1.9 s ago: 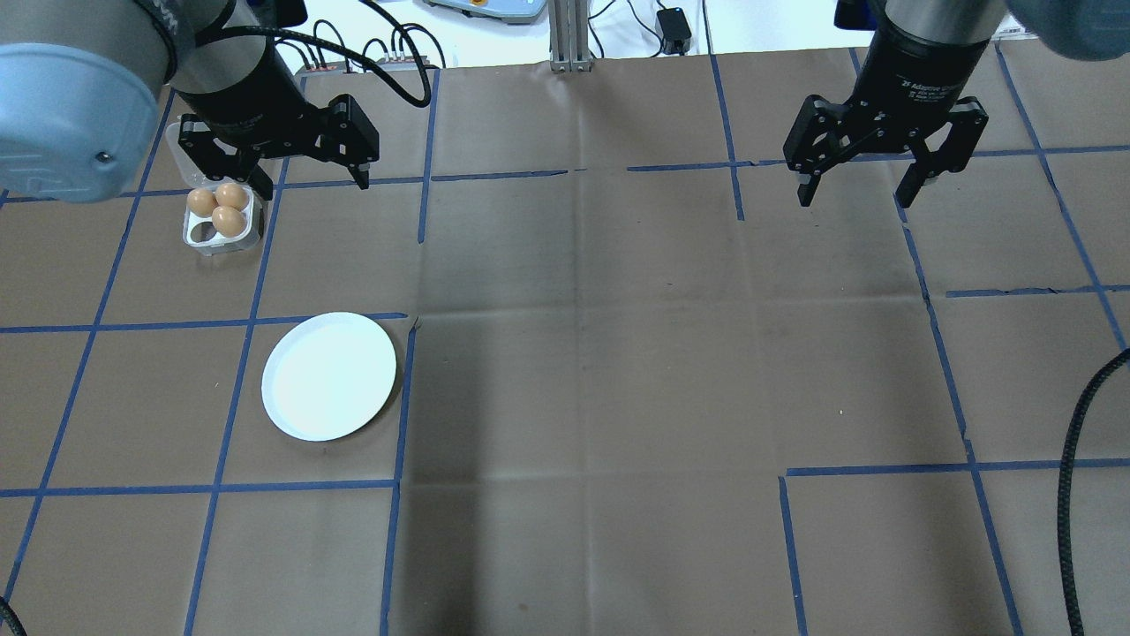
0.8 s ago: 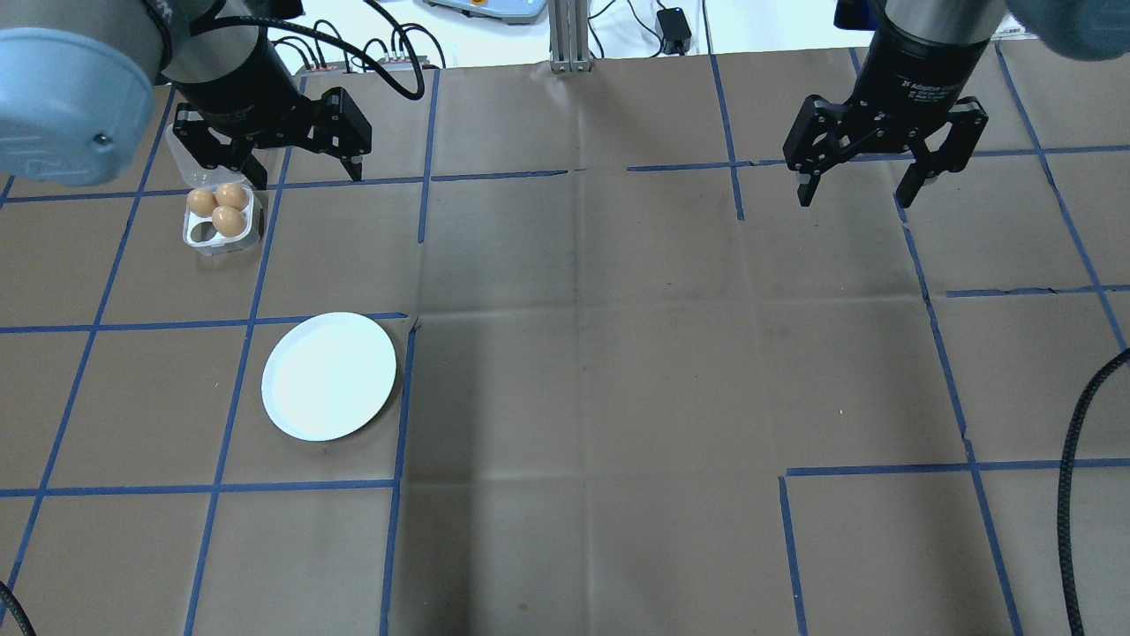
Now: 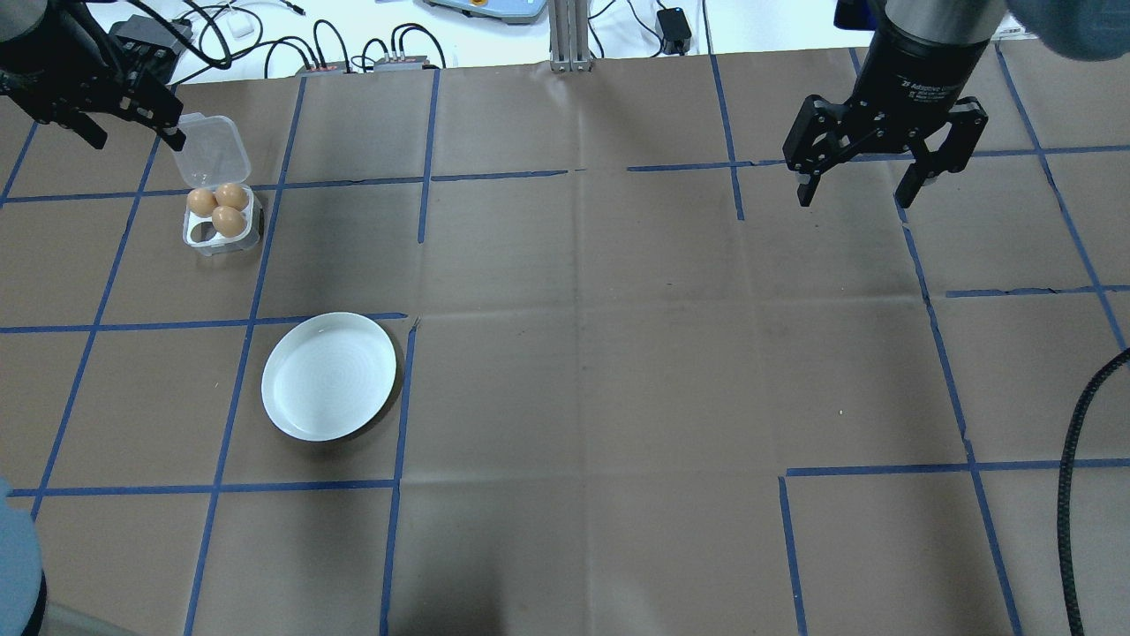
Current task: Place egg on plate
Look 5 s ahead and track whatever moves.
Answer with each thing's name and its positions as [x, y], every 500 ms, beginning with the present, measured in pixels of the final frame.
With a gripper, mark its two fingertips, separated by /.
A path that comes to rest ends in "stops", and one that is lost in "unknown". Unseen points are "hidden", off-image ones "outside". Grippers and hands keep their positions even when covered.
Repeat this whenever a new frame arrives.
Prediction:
brown egg: [228, 221] [228, 221] [228, 221] [228, 221] [228, 221] [228, 221] [227, 220] [225, 218] [203, 212] [215, 225] [295, 312]
robot's left gripper: [107, 144]/[181, 147] [136, 171]/[199, 176] [176, 210]/[234, 214] [193, 222]/[248, 227] [200, 223]/[248, 226] [212, 224]/[243, 225] [222, 223]/[237, 224] [218, 219]/[232, 219] [195, 211]/[210, 211] [258, 265]/[274, 264] [299, 354]/[327, 351]

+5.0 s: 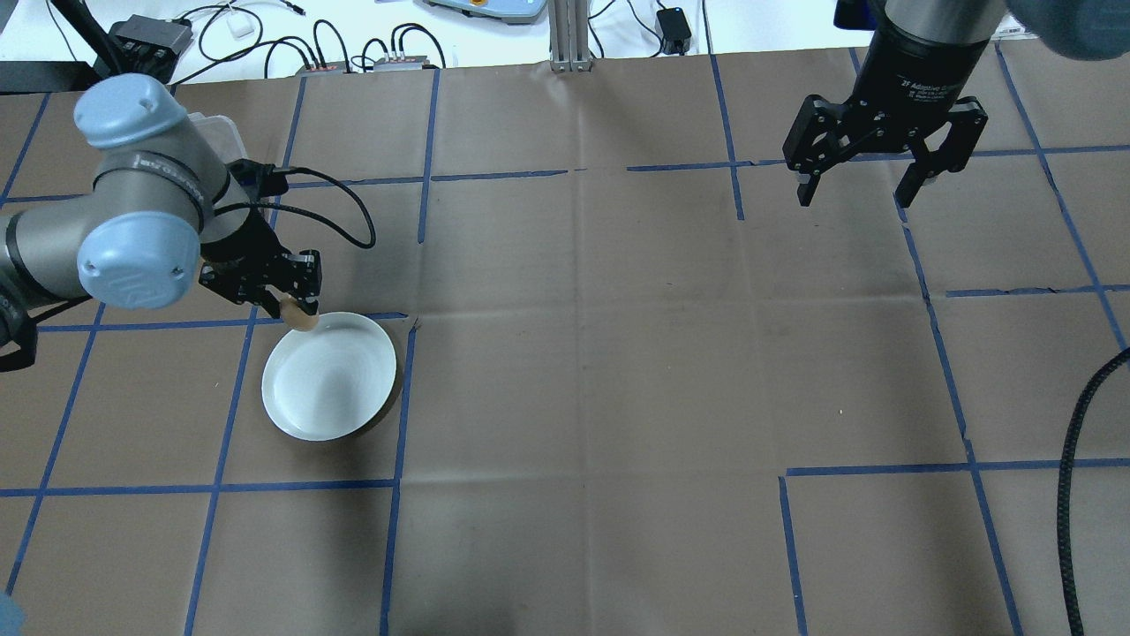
brown egg: [297, 314] [312, 335] [312, 336] [305, 339] stops
robot's left gripper: [299, 355]/[328, 352] [281, 360]/[345, 354] [244, 315]/[314, 309] [213, 265]/[286, 263] [183, 217]/[248, 230] [147, 188]/[201, 210] [159, 156]/[189, 194] [176, 174]/[195, 213] [189, 185]/[207, 222] [195, 191]/[209, 220] [200, 198]/[207, 213]

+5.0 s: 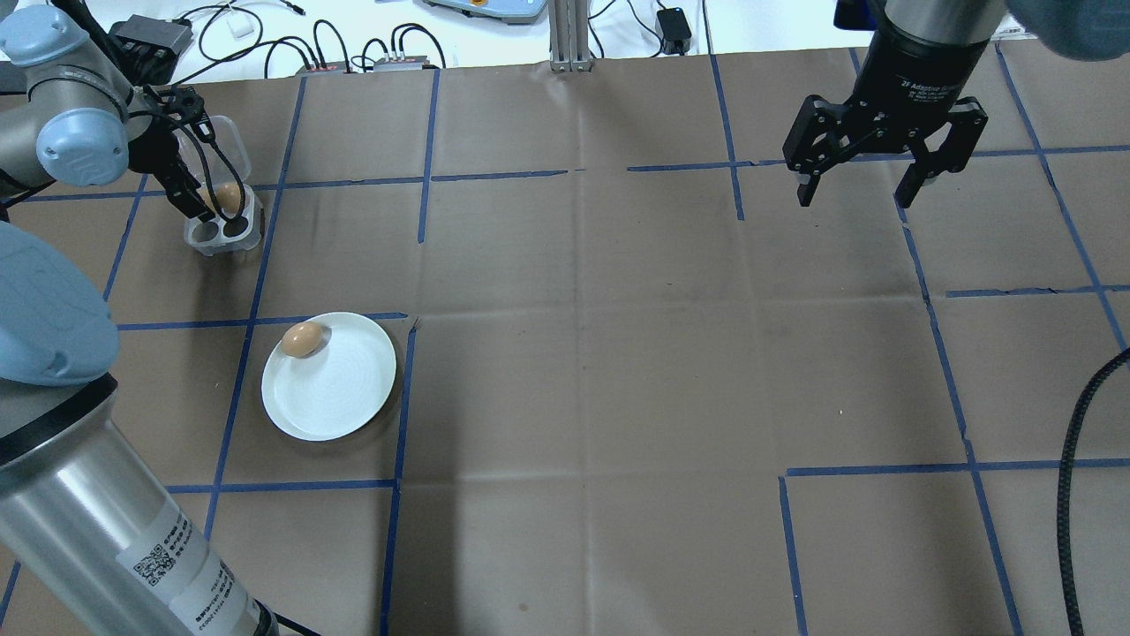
brown egg: [201, 201] [201, 201] [188, 194] [197, 232] [276, 307] [318, 347] [338, 341] [360, 343] stops
robot's left gripper: [200, 198]/[207, 213] [193, 189]/[201, 204] [160, 176]/[171, 191] [191, 230]/[210, 239] [284, 318]/[307, 318] [298, 355]/[349, 352] [289, 343]/[352, 340] [261, 282]/[328, 278] [217, 199]/[285, 190] [185, 158]/[247, 147] [197, 180]/[253, 173]

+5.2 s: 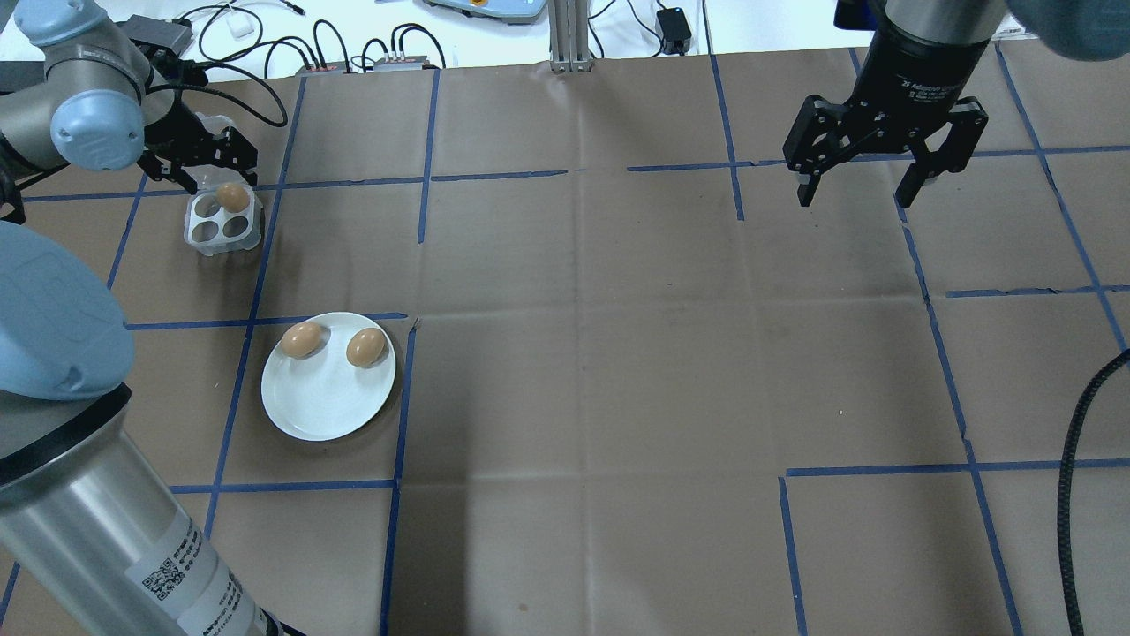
brown egg: [365, 346] [365, 346] [365, 346] [365, 346] [365, 346] [365, 346] [355, 338] [342, 329] stops
brown egg: [231, 196] [231, 196] [230, 196] [224, 190] [218, 192] [215, 205] [291, 340] [307, 368] [294, 381] [287, 403] [284, 405]
robot's left gripper: [198, 189]/[253, 182] [212, 203]/[251, 199] [223, 200]/[240, 198] [226, 192]/[227, 192] [201, 178]/[201, 178] [247, 252]/[247, 252] [296, 352]/[296, 352] [271, 370]/[335, 358] [245, 336]/[313, 324] [227, 280]/[305, 270] [257, 226]/[345, 216]

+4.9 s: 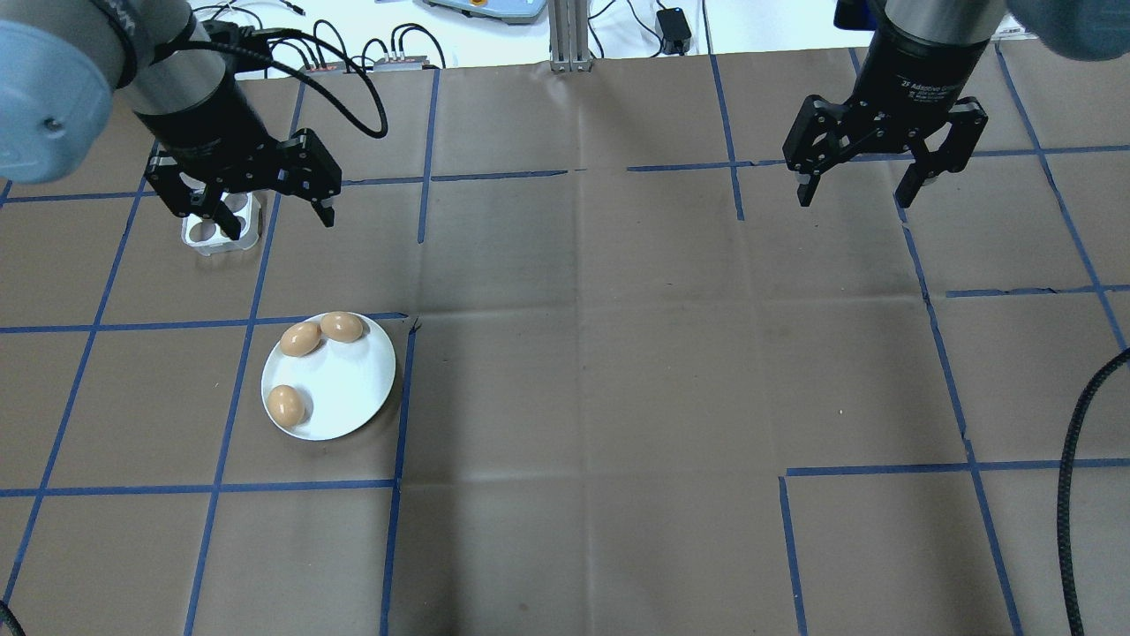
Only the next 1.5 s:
robot's left gripper: [245, 233]/[331, 222] [262, 222]/[353, 216] [264, 215]/[355, 209] [268, 216]/[358, 209]

